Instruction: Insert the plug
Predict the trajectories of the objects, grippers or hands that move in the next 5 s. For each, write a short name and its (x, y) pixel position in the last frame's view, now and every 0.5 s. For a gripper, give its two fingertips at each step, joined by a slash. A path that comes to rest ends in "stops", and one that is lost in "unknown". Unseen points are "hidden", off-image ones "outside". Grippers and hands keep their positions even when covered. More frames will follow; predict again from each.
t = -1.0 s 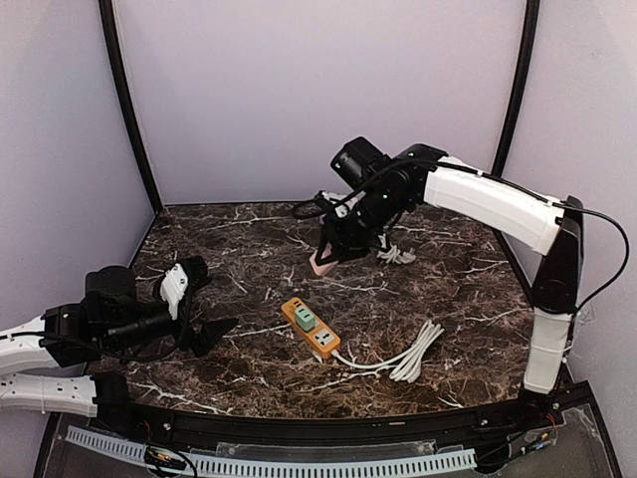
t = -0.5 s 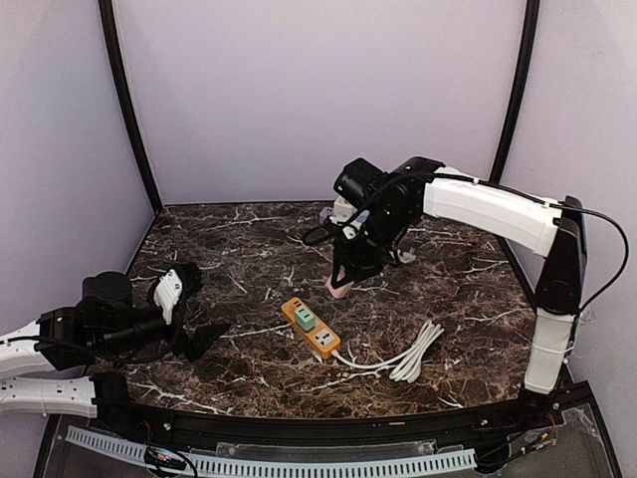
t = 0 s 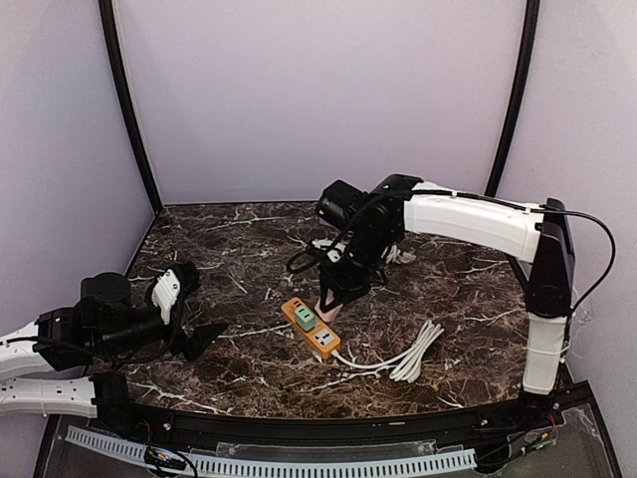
pink plug adapter: (327, 309) (324, 322) (323, 331) (323, 334) (326, 331) stops
robot's left gripper: (199, 286)/(226, 324) (199, 286)/(226, 324) (199, 286)/(226, 324) (199, 286)/(226, 324) (198, 286)/(225, 324) (198, 286)/(225, 324) (198, 287)/(225, 325) (198, 287)/(225, 325) (198, 288)/(226, 325) (199, 288)/(226, 326) (192, 273)/(224, 309)
robot's right gripper: (324, 309)/(334, 307) (319, 323)/(328, 321) (319, 331)/(328, 328) (320, 334)/(329, 331) (323, 330)/(332, 326) (322, 333)/(331, 329) (321, 334)/(331, 330) (321, 336)/(331, 331) (322, 336)/(333, 330) (309, 328)/(350, 307) (326, 260)/(371, 249)

